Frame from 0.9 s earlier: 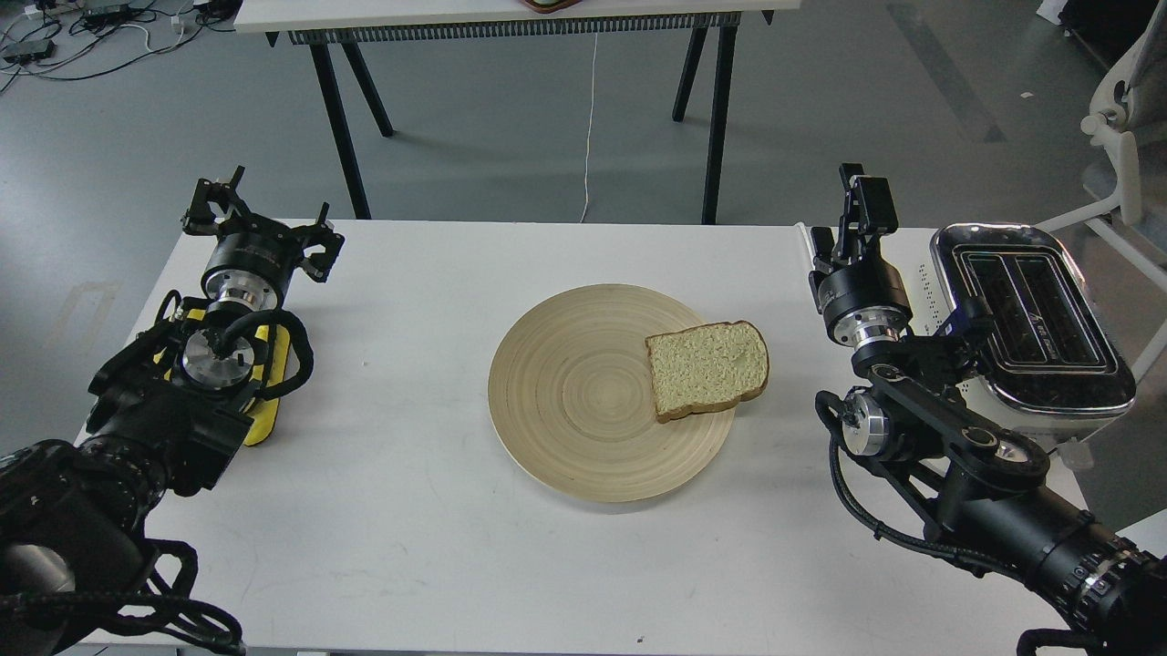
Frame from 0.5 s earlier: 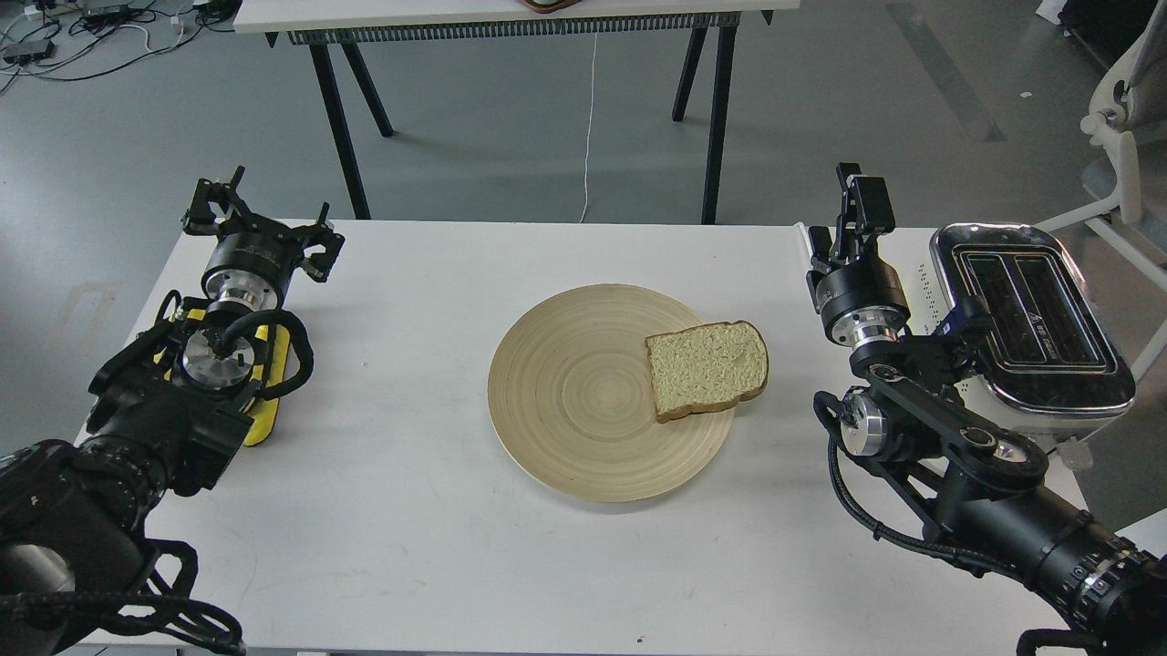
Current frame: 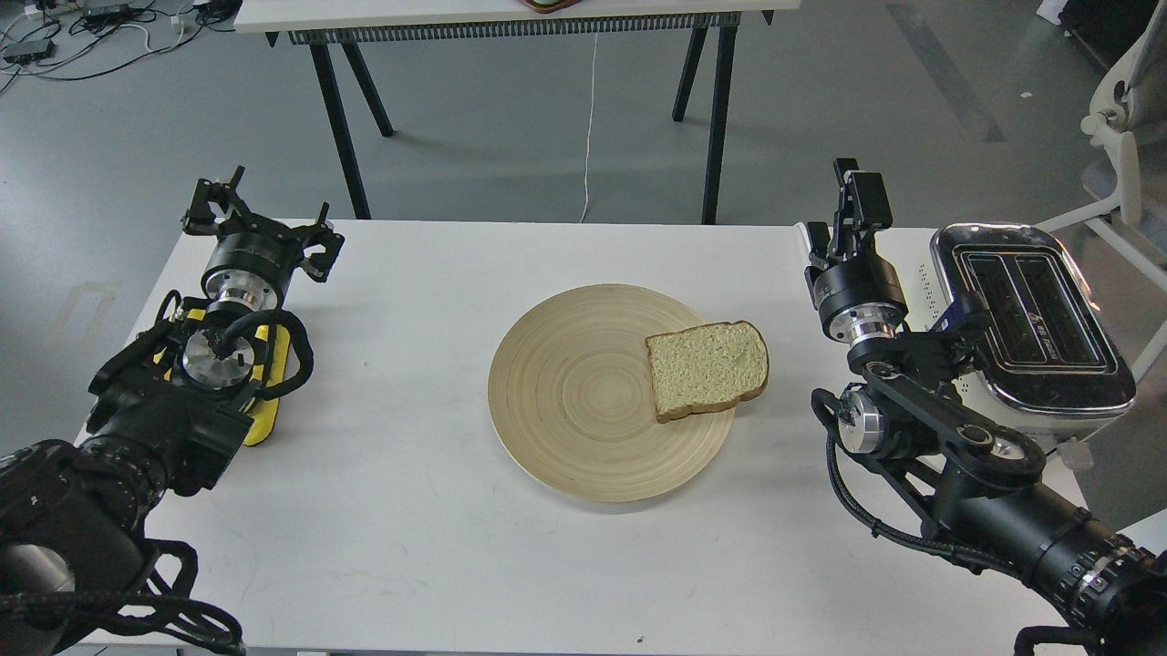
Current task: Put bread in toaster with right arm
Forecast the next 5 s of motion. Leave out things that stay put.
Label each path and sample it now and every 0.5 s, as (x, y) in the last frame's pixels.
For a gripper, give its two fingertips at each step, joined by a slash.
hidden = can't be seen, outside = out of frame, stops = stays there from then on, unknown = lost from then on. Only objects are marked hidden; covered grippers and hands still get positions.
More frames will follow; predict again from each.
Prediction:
slice of bread: (706, 370) (706, 370) (706, 370) (706, 370) (706, 370) (725, 341) (751, 301) (1024, 103) (1149, 143) (1066, 242) (1034, 262)
robot's right gripper: (844, 169)/(817, 226) (793, 203)/(787, 256) (796, 250)/(794, 301) (806, 304)/(812, 352) (760, 334)/(767, 364) (752, 349)/(753, 352) (804, 282)/(804, 282) (1110, 58)/(1110, 58) outside (1124, 215)/(1124, 216) (1101, 227)/(1102, 228)

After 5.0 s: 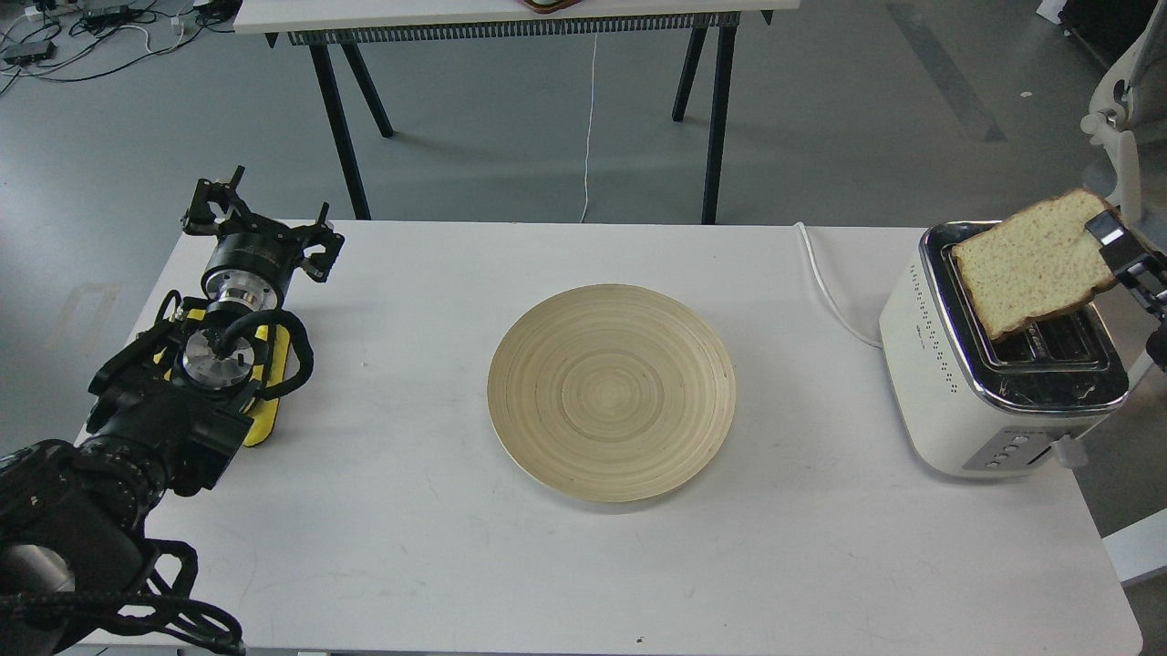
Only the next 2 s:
slice of bread: (1034, 262) (1074, 279) (1002, 310) stops
robot's right gripper: (1102, 227)/(1103, 228) (1144, 232)/(1158, 243) (1085, 218)/(1122, 254) (956, 88)/(915, 155) (830, 178)/(778, 232)

